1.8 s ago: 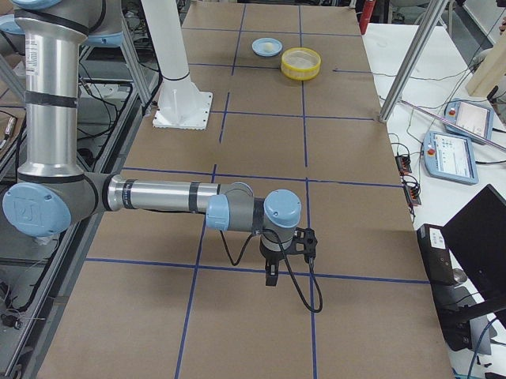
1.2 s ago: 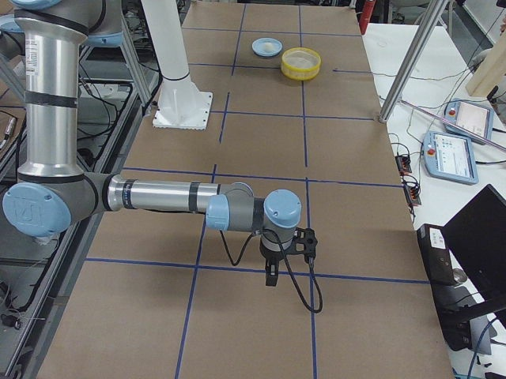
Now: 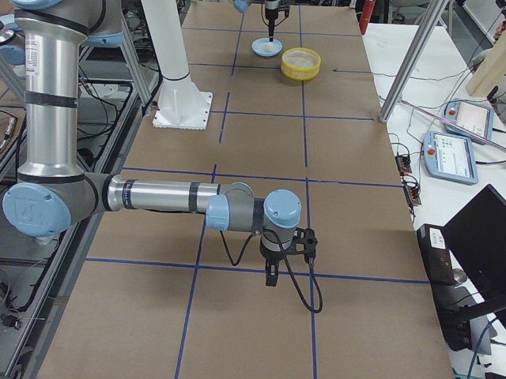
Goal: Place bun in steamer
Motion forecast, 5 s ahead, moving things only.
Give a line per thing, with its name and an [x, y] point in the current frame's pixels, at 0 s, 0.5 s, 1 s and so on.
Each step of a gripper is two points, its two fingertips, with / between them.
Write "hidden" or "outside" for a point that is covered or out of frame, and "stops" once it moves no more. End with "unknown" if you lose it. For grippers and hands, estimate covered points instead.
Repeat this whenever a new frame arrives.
white bun: [268, 47] [268, 47] [268, 47] [268, 47] [268, 47] [268, 47] [268, 47] [270, 42] [272, 37] [281, 36] [294, 35]
robot's left gripper: [271, 36]/[271, 44] [268, 40]/[267, 48] [267, 44]/[265, 52] [268, 47]/[266, 54] [268, 48]/[266, 55] [268, 50]/[267, 54] [267, 51]/[267, 53] [268, 49]/[267, 50] [271, 42]/[270, 43] [286, 31]/[286, 33] [297, 35]/[297, 37]

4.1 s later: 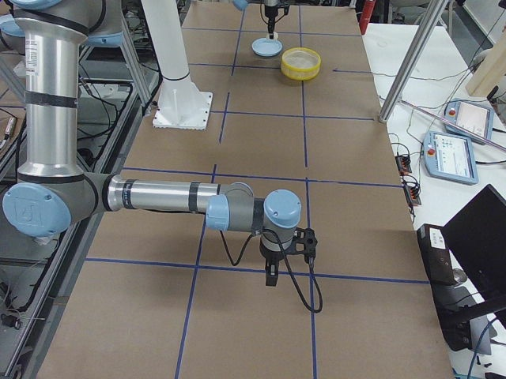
white bun: [272, 36] [284, 36] [296, 35] [299, 41] [298, 50] [298, 58] stops
robot's left gripper: [273, 39]/[273, 40] [289, 30]/[289, 32] [298, 39]/[298, 41] [301, 53]/[300, 55] [299, 59]/[299, 61] [297, 62]/[296, 65] [297, 62]/[295, 67] [301, 55]/[298, 63] [301, 32]/[297, 40] [298, 1]/[293, 8] outside/[283, 1]

